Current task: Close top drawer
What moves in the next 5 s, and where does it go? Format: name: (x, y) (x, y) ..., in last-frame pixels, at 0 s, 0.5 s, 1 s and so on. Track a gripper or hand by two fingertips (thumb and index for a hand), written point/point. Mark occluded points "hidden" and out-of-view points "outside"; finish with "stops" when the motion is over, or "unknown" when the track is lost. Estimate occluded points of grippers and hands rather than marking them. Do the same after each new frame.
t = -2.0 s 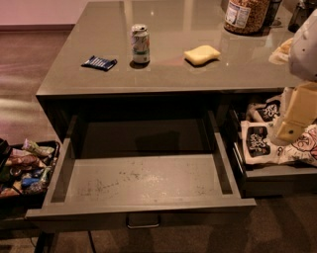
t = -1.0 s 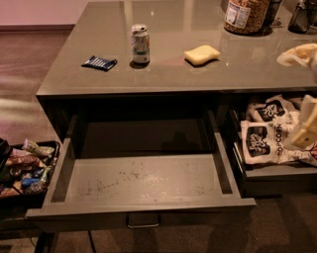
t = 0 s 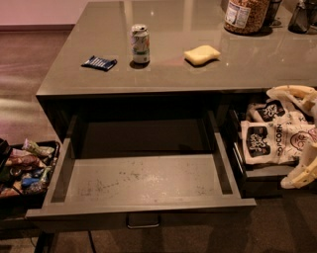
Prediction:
robot gripper: (268, 92)/(282, 185) (263, 109)/(271, 165) (261, 130)/(264, 140) (262, 137)/(263, 142) (261, 154)/(261, 159) (253, 171)/(253, 176) (245, 188)/(244, 193) (241, 195)/(240, 200) (237, 202)/(235, 207) (232, 209)/(230, 214) (225, 215)/(224, 221)

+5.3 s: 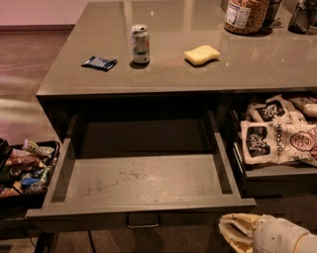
empty gray drawer: (142, 168) (142, 168) (142, 168) (142, 168) (142, 168) (142, 168) (142, 168) (142, 166) (142, 161) (142, 157) (142, 153)
robot gripper: (221, 220)/(219, 225) (217, 221)/(215, 226) (209, 223)/(206, 228) (202, 224)/(199, 229) (194, 226)/(192, 231) (186, 226)/(184, 231) (178, 221)/(176, 226) (173, 215)/(171, 219) (170, 206)/(168, 210) (168, 197)/(165, 201) (163, 189)/(161, 193)

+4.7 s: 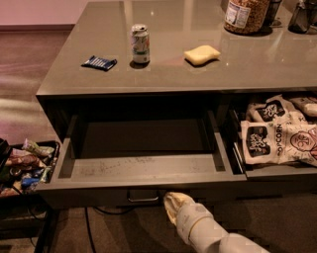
empty gray drawer: (142, 156) (142, 152) (142, 150) (142, 150) (142, 148) (142, 144) (142, 139) (142, 134) (142, 133) (142, 130) (142, 128)
blue and black reacher tool: hidden hidden hidden (63, 6) (43, 7) hidden hidden (7, 24) (12, 18) (8, 21) (5, 23)
robot gripper: (167, 194)/(164, 199) (163, 187)/(160, 192) (160, 182)/(158, 187) (167, 183)/(165, 187) (182, 180)/(179, 184) (181, 171)/(179, 175) (176, 161)/(174, 166) (168, 149)/(166, 153) (165, 148)/(163, 153) (165, 145)/(163, 149) (164, 142)/(162, 146)

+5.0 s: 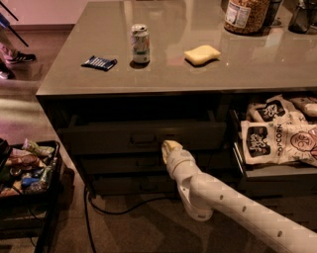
blue can: hidden hidden (95, 1) (95, 1) (95, 1) (95, 1) (95, 1) (95, 1) (72, 1) (46, 5) (37, 14)
blue and black reacher tool: (5, 23) (4, 21) (5, 22) (5, 22) (4, 24) (5, 25) (11, 20) (12, 26) (9, 36) (7, 43) (6, 31)
robot gripper: (164, 142)/(162, 146) (161, 137)/(159, 141) (159, 133)/(158, 137) (159, 131)/(157, 135) (157, 129)/(155, 133) (157, 129)/(155, 133) (157, 129)/(155, 133) (156, 132)/(154, 137) (161, 139)/(159, 143) (169, 142)/(167, 146) (178, 139)/(176, 144)
human hand: outside outside (85, 1)/(88, 4) outside outside outside outside outside outside (39, 6)/(44, 9) (29, 15)/(35, 18)

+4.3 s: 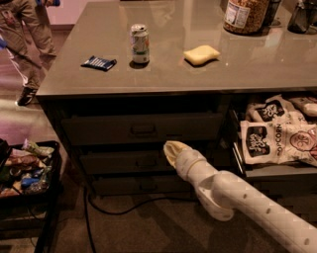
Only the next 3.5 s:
blue can: (49, 1) (40, 11) (31, 20) (26, 26) (27, 25) (28, 25) (18, 14) (7, 2)
blue and black reacher tool: (7, 47) (7, 35) (6, 24) (6, 15) (6, 11) (6, 8) (10, 7) (15, 8)
robot gripper: (166, 143)/(164, 147) (175, 140)/(173, 144) (184, 138)/(182, 142) (196, 139)/(193, 143) (214, 149)/(210, 153) (231, 159)/(227, 162) (241, 164)/(237, 167) (246, 166)/(241, 168)
human hand: (42, 3)/(48, 6) (32, 12)/(38, 15) (22, 20)/(29, 24) (16, 25)/(23, 30) (18, 23)/(23, 29) (19, 21)/(23, 27) (15, 15)/(19, 21) (11, 9)/(15, 15)

